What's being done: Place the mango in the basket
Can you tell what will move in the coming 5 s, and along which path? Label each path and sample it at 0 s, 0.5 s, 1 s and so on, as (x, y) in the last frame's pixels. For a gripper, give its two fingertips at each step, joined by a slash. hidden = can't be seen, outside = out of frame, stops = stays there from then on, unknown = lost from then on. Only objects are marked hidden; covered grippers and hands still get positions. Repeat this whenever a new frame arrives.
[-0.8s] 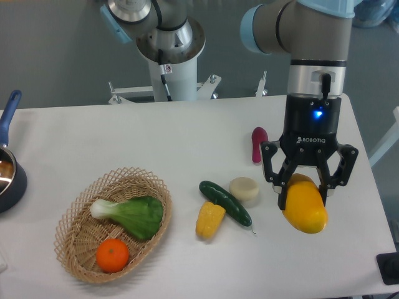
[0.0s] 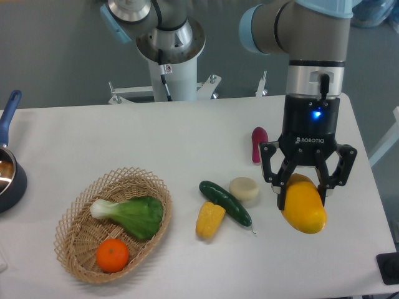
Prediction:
yellow mango: (303, 204) (256, 210) (209, 215) (169, 210) (138, 201) (124, 194) (123, 190) (118, 188) stops
gripper: (318, 207)/(301, 207) (303, 205)/(287, 204) (227, 220)/(213, 218) (168, 216)/(157, 213) (147, 199)/(138, 195) (151, 200)/(123, 185) (167, 210)/(136, 194) (209, 185)/(182, 167) (221, 177)/(196, 158) (222, 170)/(198, 151) (225, 170)/(200, 151)

